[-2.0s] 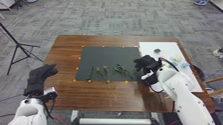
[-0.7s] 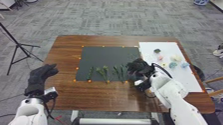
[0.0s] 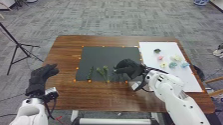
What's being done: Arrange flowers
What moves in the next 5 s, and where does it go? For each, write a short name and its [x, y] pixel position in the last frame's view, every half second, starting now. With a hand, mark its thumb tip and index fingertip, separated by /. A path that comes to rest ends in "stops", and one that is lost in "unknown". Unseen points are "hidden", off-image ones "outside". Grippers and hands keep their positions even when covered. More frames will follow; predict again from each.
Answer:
forked dark green stem: [120, 73] [120, 73] [122, 72] [124, 71] stops
small white flower: [164, 65] [164, 65] [164, 65] [164, 65] [164, 65] [164, 65] [164, 65] [164, 65] [164, 65] hidden [121, 62]
left black-gloved robot hand: [59, 71]/[57, 64] [59, 70]/[57, 64] [59, 70]/[58, 64] [60, 70]/[58, 64] [60, 71]/[59, 65] [61, 72]/[59, 65] [61, 72]/[60, 66] [62, 73]/[60, 66] [62, 73]/[61, 66] [58, 70]/[56, 64] [48, 65]/[47, 59]
right black-gloved robot hand: [114, 71]/[115, 68] [117, 73]/[119, 70] [119, 71]/[121, 69] [121, 69]/[123, 67] [136, 66]/[138, 63] [151, 62]/[154, 59] [156, 64]/[158, 59] [159, 67]/[160, 62] [161, 68]/[160, 63] [151, 66]/[149, 63] [127, 63]/[124, 62]

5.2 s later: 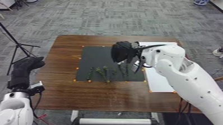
small white flower: [121, 62] [99, 60] [90, 68] [83, 67] hidden hidden [82, 72] stops
left black-gloved robot hand: [45, 64]/[43, 57] [44, 68]/[42, 62] [47, 69]/[46, 64] [49, 67]/[47, 61] [47, 66]/[46, 60] [46, 66]/[44, 60] [46, 65]/[43, 59] [45, 66]/[43, 60] [46, 68]/[44, 62] [50, 70]/[48, 63] [53, 71]/[51, 64]
right black-gloved robot hand: [117, 62]/[114, 61] [96, 60]/[93, 59] [87, 68]/[84, 66] [80, 67]/[77, 66] [80, 70]/[77, 68] [81, 68]/[77, 63] [81, 64]/[78, 56] [109, 57]/[106, 46] [155, 52]/[154, 40] [167, 63]/[165, 54] [171, 70]/[168, 61]

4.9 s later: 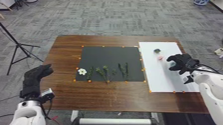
pale teal flower: [173, 65] [175, 67] [168, 63] [144, 52] [114, 50] [101, 57] [95, 58] [90, 59] [90, 61] [88, 60] [87, 58]
left black-gloved robot hand: [53, 70]/[51, 64] [54, 71]/[52, 65] [52, 71]/[50, 65] [48, 70]/[46, 63] [48, 68]/[46, 62] [52, 68]/[50, 61] [55, 67]/[53, 61] [56, 66]/[55, 60] stops
right black-gloved robot hand: [169, 69]/[167, 60] [174, 72]/[171, 64] [166, 65]/[165, 62] [144, 54]/[142, 51] [115, 52]/[112, 49] [102, 58]/[99, 56] [96, 60]/[93, 57] [91, 60]/[88, 57] [89, 61]/[88, 57] stops

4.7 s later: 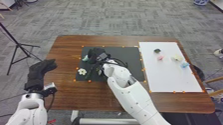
pale teal flower: [86, 58] [88, 58] hidden hidden hidden hidden [92, 58] stops
left black-gloved robot hand: [57, 66]/[55, 59] [56, 66]/[55, 59] [56, 65]/[55, 58] [57, 63]/[56, 57] [59, 61]/[57, 55] [61, 60]/[59, 53] [64, 59]/[62, 53] [64, 58]/[62, 52] [64, 58]/[62, 52] [63, 58]/[63, 52] [47, 55]/[45, 49]
right black-gloved robot hand: [89, 62]/[89, 56] [90, 62]/[89, 55] [82, 66]/[81, 59] [78, 66]/[77, 59] [76, 64]/[75, 57] [80, 63]/[80, 57] [86, 64]/[86, 59] [86, 59]/[86, 53] [85, 54]/[86, 45] [108, 39]/[109, 31] [159, 46]/[161, 39]

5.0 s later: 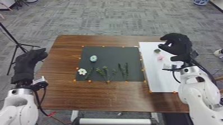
blue flower: hidden [185, 65] [185, 65] [185, 65] [185, 65] [184, 65] [184, 65] [183, 65] [177, 64] [174, 63] [173, 63]
left black-gloved robot hand: [47, 55]/[45, 49] [46, 61]/[44, 55] [47, 63]/[46, 57] [49, 64]/[48, 59] [50, 65]/[48, 59] [51, 65]/[50, 59] [52, 65]/[51, 59] stops
right black-gloved robot hand: [159, 46]/[161, 39] [185, 57]/[190, 51] [181, 64]/[185, 57] [183, 65]/[187, 59] [186, 69]/[190, 63] [184, 69]/[188, 63] [183, 67]/[188, 62] [180, 68]/[185, 62] [180, 65]/[184, 59] [176, 62]/[180, 55] [172, 61]/[176, 55]

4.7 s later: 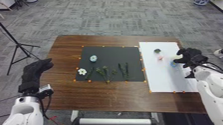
blue flower: [174, 63] [173, 63] [173, 62] [165, 59] [137, 57] [116, 58] [109, 60] [105, 61] [101, 62] stops
left black-gloved robot hand: [53, 65]/[52, 59] [53, 64]/[52, 58] [53, 64]/[52, 58] [53, 64]/[52, 58] [53, 63]/[51, 58] [56, 63]/[54, 57] [58, 63]/[56, 57] [60, 63]/[58, 56] stops
right black-gloved robot hand: [174, 61]/[177, 54] [172, 61]/[175, 55] [170, 61]/[172, 56] [163, 58]/[164, 54] [135, 56]/[134, 52] [114, 57]/[113, 53] [108, 59]/[107, 56] [104, 60]/[103, 57] [101, 61]/[101, 57] [102, 59]/[102, 56] [104, 58]/[104, 54]

